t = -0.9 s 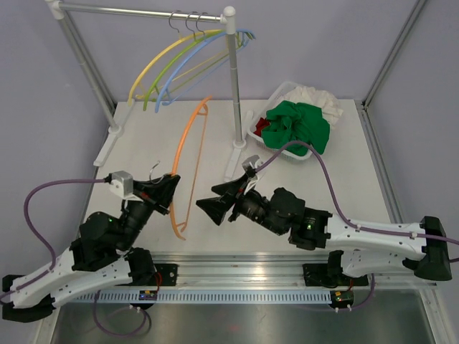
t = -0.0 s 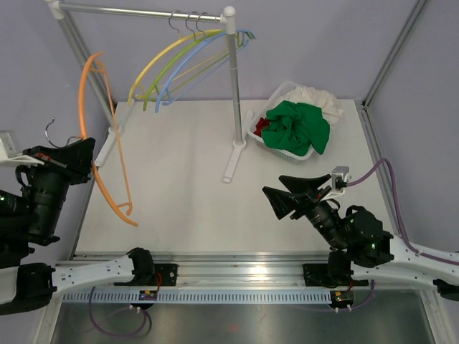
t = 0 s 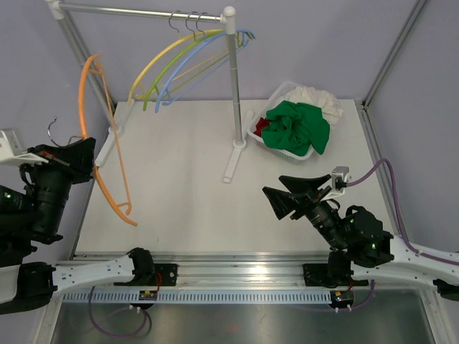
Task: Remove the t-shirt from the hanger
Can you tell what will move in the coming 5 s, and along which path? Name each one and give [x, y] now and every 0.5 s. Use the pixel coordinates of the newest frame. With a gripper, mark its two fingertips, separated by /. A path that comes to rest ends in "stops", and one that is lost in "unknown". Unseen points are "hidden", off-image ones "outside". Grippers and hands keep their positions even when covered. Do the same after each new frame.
orange hanger: [104, 140] [102, 138] [100, 135] [116, 112] [121, 91] [121, 66] [132, 52] [143, 47] [148, 44] [147, 45] [142, 60]
yellow hanger: [179, 64] [179, 64] [179, 64] [179, 64] [179, 64] [179, 64] [182, 64] [192, 63] [198, 62] [200, 63] [198, 66]
robot's left gripper: [91, 138]/[92, 138] [97, 137]/[98, 137] [102, 129]/[103, 129] [119, 95]/[120, 95] [108, 71]/[109, 71] [113, 52]/[114, 51] [122, 40]/[123, 40] [138, 33]/[139, 33] [143, 31]/[143, 31] [140, 32]/[141, 32] [131, 47]/[132, 46]
robot's right gripper: [263, 187]/[279, 176] [264, 188]/[280, 177] [264, 189]/[280, 178] [266, 191]/[281, 179] [261, 193]/[277, 181] [261, 196]/[276, 183] [262, 196]/[280, 182] [262, 196]/[280, 182] [262, 196]/[280, 183] [261, 197]/[279, 183] [259, 199]/[277, 184]

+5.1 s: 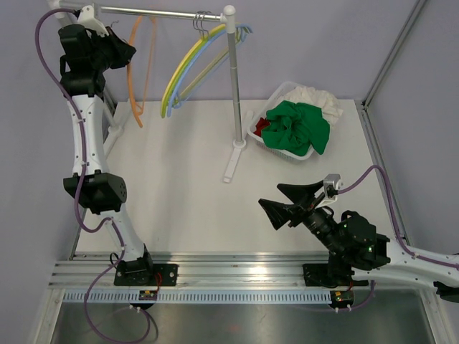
orange hanger: [140, 67] [137, 67] [149, 64] [165, 61] [177, 57] [187, 53] [192, 58] [181, 71] [182, 71] [185, 71] [186, 70]
robot's left gripper: [131, 49]/[132, 49] [127, 45]/[128, 45] [142, 44]/[143, 44] [158, 44]/[159, 44] [176, 40]/[177, 40] [184, 37]/[184, 37] [187, 40]/[193, 39] [171, 33]/[183, 32] [154, 72]/[179, 69] [147, 132]/[170, 132] [155, 169]/[174, 173]
robot's right gripper: [259, 199]/[277, 184] [251, 203]/[269, 187] [250, 204]/[268, 188] [252, 203]/[269, 188] [252, 203]/[269, 188] [252, 204]/[270, 188] [252, 204]/[269, 188] [249, 205]/[267, 189] [251, 201]/[269, 187] [270, 192]/[290, 179] [274, 186]/[299, 178]

